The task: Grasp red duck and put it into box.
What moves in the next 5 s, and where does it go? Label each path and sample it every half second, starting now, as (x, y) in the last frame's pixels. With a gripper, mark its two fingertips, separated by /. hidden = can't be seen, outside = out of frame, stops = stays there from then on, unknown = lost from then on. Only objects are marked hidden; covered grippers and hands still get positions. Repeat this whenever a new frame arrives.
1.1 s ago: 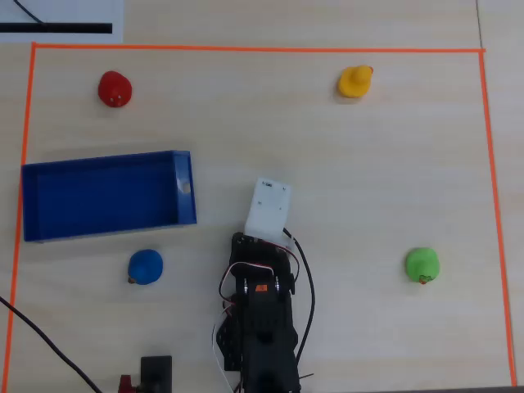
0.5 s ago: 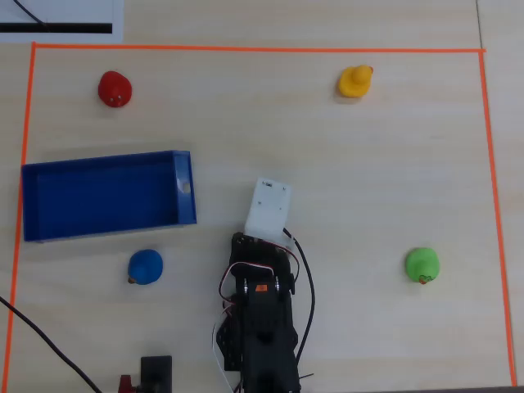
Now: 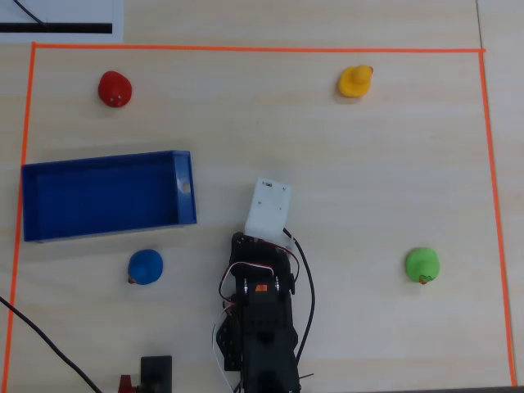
black robot gripper: (238, 236)/(270, 242) (238, 236)/(270, 242) (238, 236)/(270, 242) (238, 236)/(270, 242) (235, 216)/(272, 224) (193, 172)/(244, 177) (120, 141)/(178, 130) (104, 122)/(157, 111) (88, 102)/(137, 92) (82, 90)/(130, 83) (84, 86)/(130, 81)

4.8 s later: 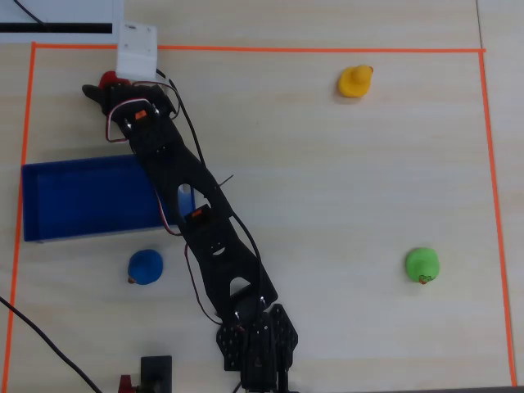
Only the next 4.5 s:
red duck: (115, 88) (116, 88) hidden hidden hidden hidden (113, 210) stops
black robot gripper: (84, 88)/(130, 83) (85, 82)/(129, 79) (96, 106)/(130, 104) (107, 130)/(131, 129) (98, 168)/(118, 165) (127, 180)/(147, 177) (222, 149)/(242, 152) (261, 157)/(279, 162) (262, 193)/(277, 197) (263, 228)/(274, 231)

